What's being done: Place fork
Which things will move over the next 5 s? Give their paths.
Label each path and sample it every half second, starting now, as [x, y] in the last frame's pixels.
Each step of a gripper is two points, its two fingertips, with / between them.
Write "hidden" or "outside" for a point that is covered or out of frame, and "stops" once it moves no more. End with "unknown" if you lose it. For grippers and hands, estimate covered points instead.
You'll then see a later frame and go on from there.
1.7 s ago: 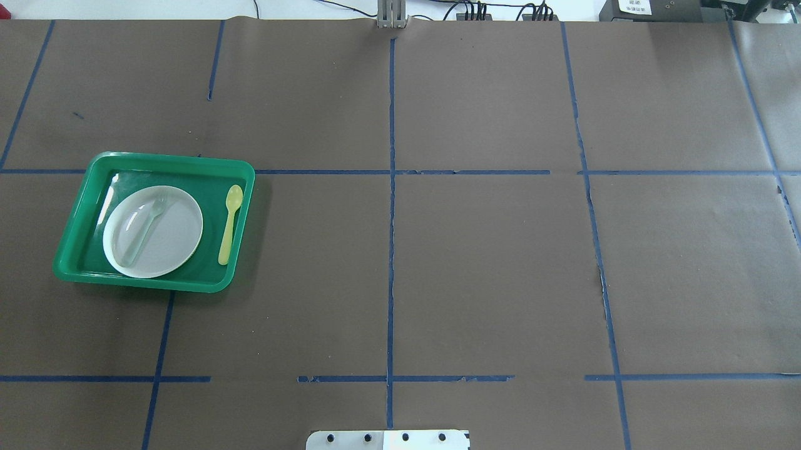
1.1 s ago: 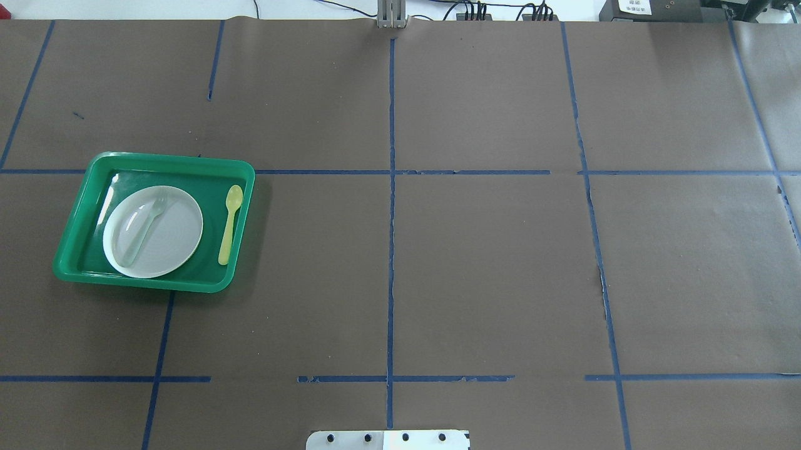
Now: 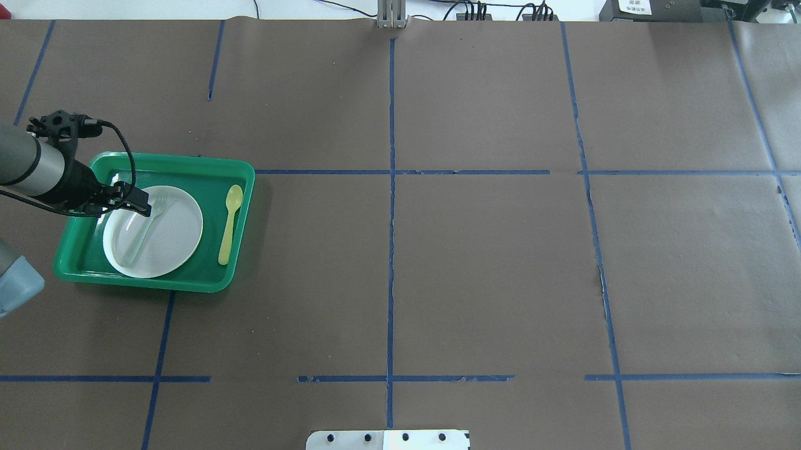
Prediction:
pale green plastic fork: [146, 230] [146, 230] [146, 230] [146, 230] [146, 230] [148, 228] [143, 224] [116, 214] [96, 210] [102, 213] [104, 214]
robot's left gripper: [100, 211]/[146, 211] [124, 223]/[167, 224] [130, 224]/[169, 225] [137, 225]/[166, 225] [143, 226]/[161, 226] [148, 226]/[155, 227] [147, 221]/[154, 222] [115, 211]/[123, 212] [91, 205]/[98, 206] [86, 207]/[94, 208] [51, 184]/[97, 191]

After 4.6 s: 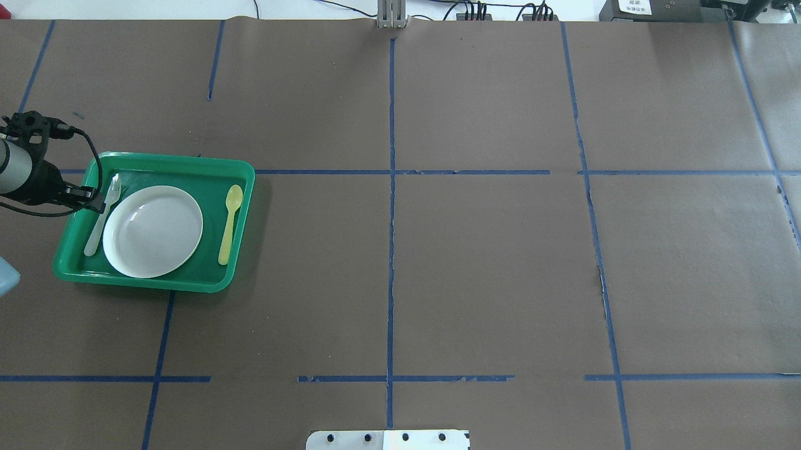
robot's left gripper: [81, 206]/[97, 208] [48, 179]/[94, 186] outside/[23, 151] outside outside outside outside stops

